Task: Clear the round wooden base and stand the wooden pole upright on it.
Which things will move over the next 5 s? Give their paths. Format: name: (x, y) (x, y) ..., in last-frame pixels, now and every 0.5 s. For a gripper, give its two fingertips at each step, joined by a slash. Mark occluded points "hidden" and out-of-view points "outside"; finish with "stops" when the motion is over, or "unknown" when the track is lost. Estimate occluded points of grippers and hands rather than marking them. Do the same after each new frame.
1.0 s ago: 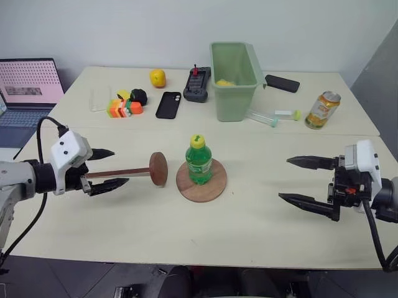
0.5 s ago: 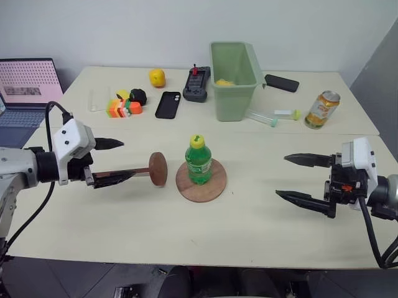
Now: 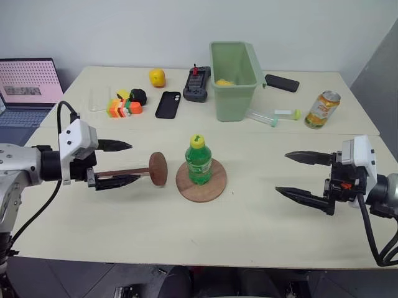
green soda bottle with yellow cap: (198, 161) (198, 161) (195, 161) (192, 161) (243, 138) (330, 157) (350, 168) (354, 170) stops
left gripper: (132, 147)/(141, 176) (169, 158)/(169, 190) (166, 160)/(165, 192) (166, 160)/(166, 192) (197, 144)/(199, 177) (247, 143)/(250, 175) (258, 147)/(262, 178) (227, 150)/(229, 180) (178, 153)/(178, 181) (129, 155)/(126, 183) (140, 161)/(137, 179)
right gripper: (285, 155)/(275, 188) (233, 153)/(220, 180) (204, 156)/(194, 180) (193, 153)/(179, 173) (249, 137)/(227, 147) (337, 155)/(311, 158) (356, 161)/(329, 161) (340, 161)/(312, 163) (283, 158)/(267, 178) (226, 155)/(223, 194) (224, 161)/(220, 200)

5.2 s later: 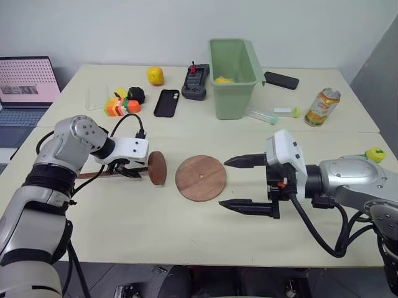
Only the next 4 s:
wooden pole with disc top: (136, 171) (152, 139) (182, 98) (202, 102) (209, 111) (206, 113) (200, 118) (197, 122) (197, 122)
left gripper: (144, 163)/(142, 177) (160, 140)/(161, 146) (190, 105)/(192, 110) (210, 110)/(213, 114) (217, 116)/(220, 121) (214, 118)/(217, 123) (208, 123)/(212, 127) (203, 136)/(209, 144) (200, 150)/(208, 163)
right gripper: (223, 164)/(218, 202) (231, 166)/(225, 205) (239, 168)/(231, 205) (239, 169)/(227, 203) (239, 172)/(227, 204) (238, 172)/(226, 204) (238, 170)/(225, 201) stops

